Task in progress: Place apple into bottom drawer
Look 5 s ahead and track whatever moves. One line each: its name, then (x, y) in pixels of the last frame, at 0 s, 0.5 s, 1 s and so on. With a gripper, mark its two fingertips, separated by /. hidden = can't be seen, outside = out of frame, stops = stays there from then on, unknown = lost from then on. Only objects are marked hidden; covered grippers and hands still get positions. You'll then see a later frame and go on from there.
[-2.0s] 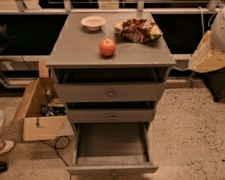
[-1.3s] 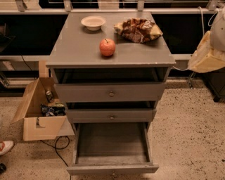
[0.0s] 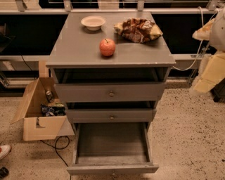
red apple: (107, 47) (107, 47) (107, 47) (107, 47) (107, 47) (107, 47) (107, 47) (107, 47) (107, 47) (100, 46) (94, 45)
robot gripper: (191, 92)/(193, 36) (180, 82)/(191, 31) (164, 72)/(182, 29) (151, 66)/(173, 29) (145, 64)/(167, 30) (127, 59)/(150, 31) (113, 56)/(136, 33) (107, 55)/(126, 37) (102, 55)/(118, 39) (93, 51)/(100, 41) (87, 51)/(94, 39)

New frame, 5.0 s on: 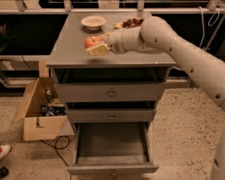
red apple: (94, 45) (103, 49) (105, 57) (113, 88) (113, 108) (113, 114) (112, 126) (110, 136) (110, 140) (111, 140) (114, 139)
robot gripper: (87, 51)/(94, 39) (96, 57)/(103, 41) (98, 65)/(105, 49) (106, 95)/(114, 79) (107, 115)/(114, 99) (107, 121)/(114, 106) (107, 133)/(114, 119) (105, 142)/(112, 130) (105, 145)/(112, 134) (106, 145)/(113, 134) (109, 144)/(116, 133)

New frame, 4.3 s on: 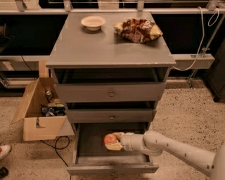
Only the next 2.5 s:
red apple: (111, 140) (113, 140) (115, 139) (117, 139) (118, 142) (119, 145)
robot gripper: (105, 145)/(112, 134) (108, 144)/(115, 134) (111, 143)/(118, 133) (113, 143)/(120, 133) (116, 145)/(123, 132) (118, 147)/(127, 130)

